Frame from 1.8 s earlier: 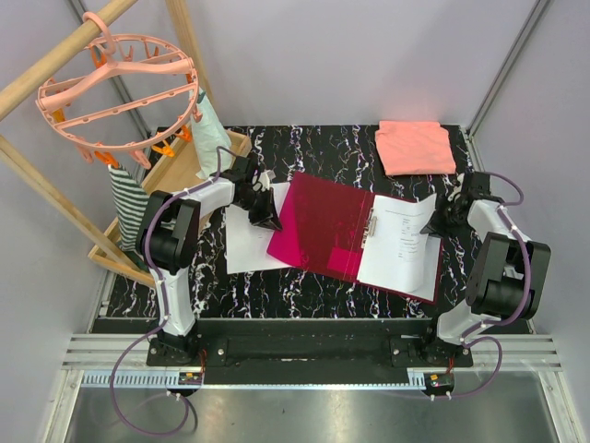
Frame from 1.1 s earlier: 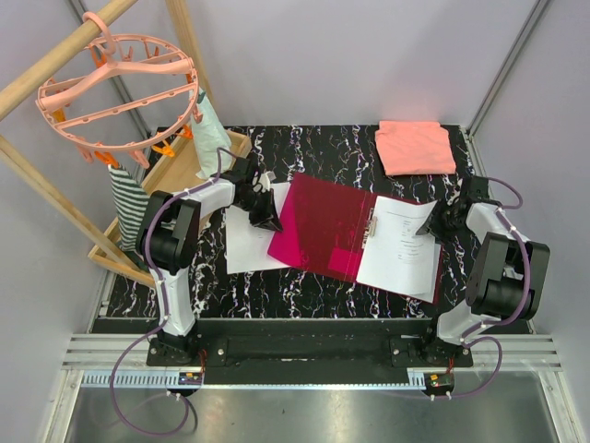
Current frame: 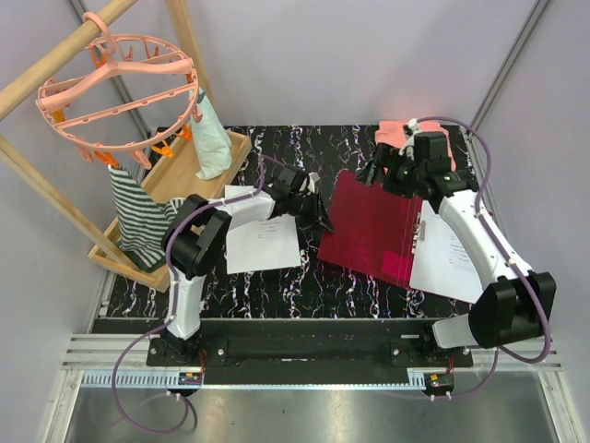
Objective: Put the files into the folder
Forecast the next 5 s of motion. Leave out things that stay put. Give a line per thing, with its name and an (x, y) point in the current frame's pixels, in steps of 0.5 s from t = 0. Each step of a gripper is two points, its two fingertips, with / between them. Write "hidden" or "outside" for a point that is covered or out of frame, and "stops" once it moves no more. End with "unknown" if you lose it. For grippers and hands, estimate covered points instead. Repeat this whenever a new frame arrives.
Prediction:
red folder with metal clip: (408, 241) (408, 241) (408, 241) (408, 241) (408, 241) (408, 241) (408, 241) (408, 241) (408, 241) (398, 241) (380, 241)
white printed paper sheet: (453, 252) (453, 252) (453, 252) (453, 252) (453, 252) (453, 252) (453, 252) (453, 252) (453, 252) (442, 252) (425, 251)
white printed paper sheet: (261, 228) (261, 228) (261, 228) (263, 227) (261, 226) (262, 224) (262, 224) (266, 221) (352, 191) (396, 187) (384, 208)
robot's left gripper: (329, 231)/(333, 230) (275, 222)/(284, 219) (255, 234)/(257, 233) (253, 239)/(255, 238) (254, 238)/(255, 237) (256, 238)/(257, 237) (256, 238)/(257, 237) (245, 232)/(257, 227) (293, 233)/(307, 230) (324, 241)/(330, 239) (307, 239)/(307, 239)
robot's right gripper: (357, 180)/(382, 188) (312, 187)/(338, 191) (278, 217)/(301, 216) (275, 224)/(299, 221) (268, 225)/(293, 222) (270, 218)/(290, 227) (267, 207)/(279, 212) (274, 206)/(274, 206) (375, 172)/(375, 172) (416, 176)/(416, 176) (332, 185)/(332, 185)

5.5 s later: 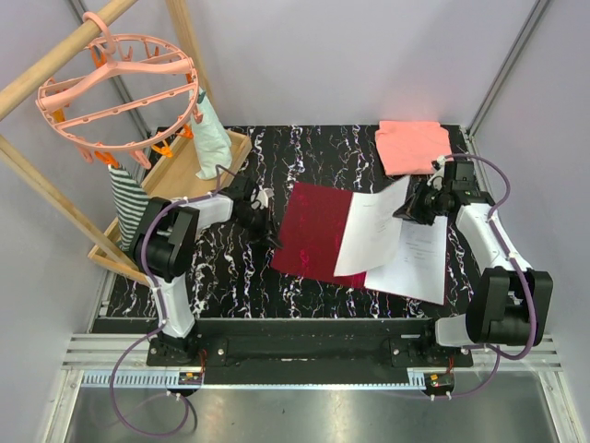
red folder with metal clip: (363, 242) (350, 241) (338, 240) stops
white printed paper sheet: (408, 250) (394, 249) (382, 247) (380, 246) (380, 246) (380, 246) (380, 246) hidden hidden hidden hidden
white printed paper sheet: (373, 228) (378, 232) (381, 236) (378, 239) (376, 238) (378, 241) (380, 244) stops
robot's left gripper: (281, 247)/(281, 247) (263, 245)/(263, 245) (256, 242)/(256, 242) (254, 241)/(254, 241) (254, 241)/(254, 241) (254, 241)/(254, 241) (255, 241)/(255, 241) (245, 232)/(256, 230) (253, 232)/(264, 231) (266, 238)/(280, 238) (267, 237)/(283, 237)
robot's right gripper: (395, 215)/(395, 215) (411, 226)/(411, 226) (411, 227)/(411, 227) (408, 228)/(408, 228) (402, 227)/(402, 227) (399, 229)/(399, 229) (402, 213)/(430, 224) (351, 207)/(371, 212) (345, 196)/(359, 199) (341, 202)/(355, 204) (343, 207)/(351, 208)

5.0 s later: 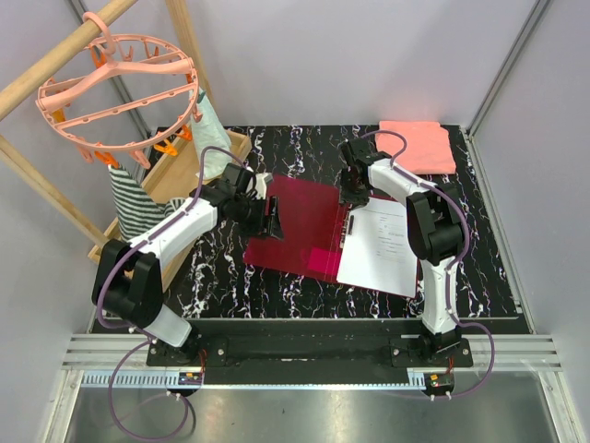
red folder with metal clip: (337, 237) (336, 237) (335, 237) (332, 241) (329, 243) (327, 241) stops
white printed paper sheet: (381, 246) (380, 244) (379, 244) (367, 259) (355, 272) (351, 273) stops
robot's left gripper: (267, 237)/(283, 237) (267, 237)/(283, 237) (267, 238)/(283, 238) (268, 237)/(284, 237) (273, 242)/(287, 241) (283, 264)/(285, 264) (286, 262)/(287, 262) (274, 258)/(286, 257) (266, 278)/(281, 276) (278, 277)/(286, 276) (286, 279)/(290, 278)
robot's right gripper: (342, 207)/(352, 208) (345, 207)/(348, 207) (345, 206)/(346, 206) (343, 209)/(344, 209) (339, 219)/(339, 219) (336, 220)/(336, 220) (324, 227)/(324, 227) (314, 211)/(343, 209) (363, 212)/(391, 219) (358, 225)/(384, 229) (353, 222)/(378, 227)

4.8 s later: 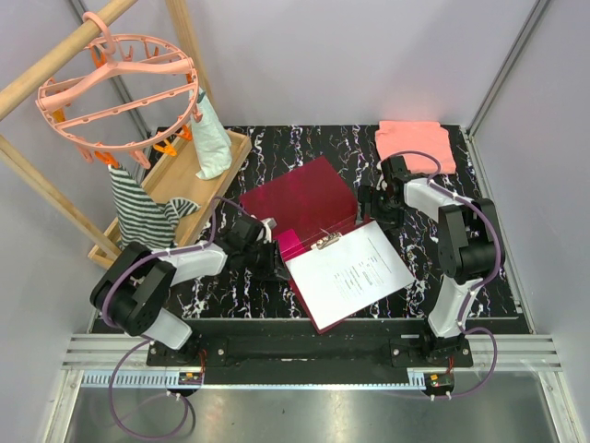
robot's left gripper: (283, 279)/(289, 277) (286, 280)/(291, 279) (274, 269)/(288, 268) (279, 246)/(292, 245) (301, 222)/(302, 222) (298, 229)/(298, 229) (299, 231)/(299, 231) (294, 223)/(303, 222) (269, 221)/(286, 219) (241, 237)/(258, 231) (232, 233)/(250, 227)
robot's right gripper: (356, 224)/(382, 228) (351, 220)/(377, 224) (372, 217)/(401, 225) (381, 266)/(407, 284) (380, 273)/(405, 293) (378, 266)/(401, 287) (373, 261)/(395, 282) (381, 248)/(407, 266) (355, 240)/(380, 253) (297, 294)/(318, 290) (284, 305)/(292, 302)

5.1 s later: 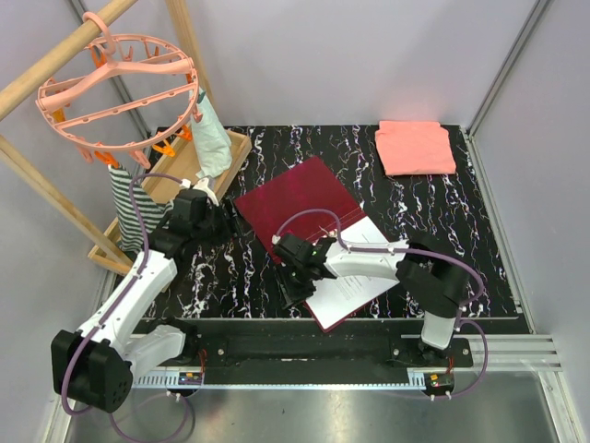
red folder with metal clip: (324, 240) (324, 240) (331, 220) (326, 218) (326, 218) (326, 218) (326, 218) (326, 218) (326, 221) (328, 236) (329, 237)
white printed paper sheet: (347, 271) (348, 271) (370, 234) (370, 227) (370, 227) (370, 227) (370, 227) (370, 227) (371, 220) (373, 230) (373, 230)
robot's left gripper: (233, 233)/(251, 227) (234, 236)/(252, 230) (240, 234)/(258, 228) (243, 231)/(261, 225) (267, 236)/(283, 231) (272, 236)/(287, 232) (272, 236)/(287, 232) (272, 235)/(287, 231) (277, 238)/(292, 234) (309, 244)/(313, 243) (306, 253)/(306, 253)
robot's right gripper: (283, 306)/(291, 304) (293, 306)/(302, 304) (347, 274)/(359, 277) (338, 245)/(365, 255) (333, 200)/(340, 214) (332, 203)/(335, 212) (331, 203)/(334, 210) (331, 205)/(331, 206) (331, 219)/(331, 219) (334, 233)/(334, 233) (338, 237)/(338, 237)

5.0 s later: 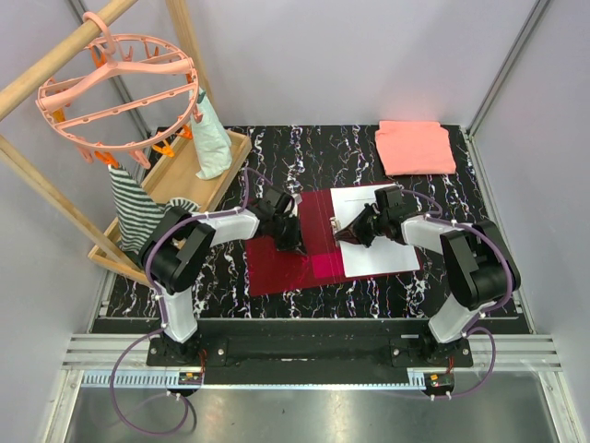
robot's left gripper: (306, 253)/(306, 253) (304, 253)/(304, 253) (303, 253)/(303, 253) (304, 253)/(304, 253) (308, 255)/(308, 255) (307, 258)/(308, 258) (291, 245)/(303, 245) (232, 240)/(247, 236) (209, 241)/(226, 233) (206, 242)/(223, 233) (205, 239)/(222, 231)
robot's right gripper: (338, 237)/(338, 237) (341, 242)/(341, 242) (343, 242)/(343, 242) (344, 243)/(344, 243) (343, 243)/(343, 243) (341, 240)/(346, 243) (323, 234)/(347, 236) (306, 294)/(323, 267) (300, 294)/(301, 275) (293, 277)/(293, 270) (292, 263)/(292, 263)

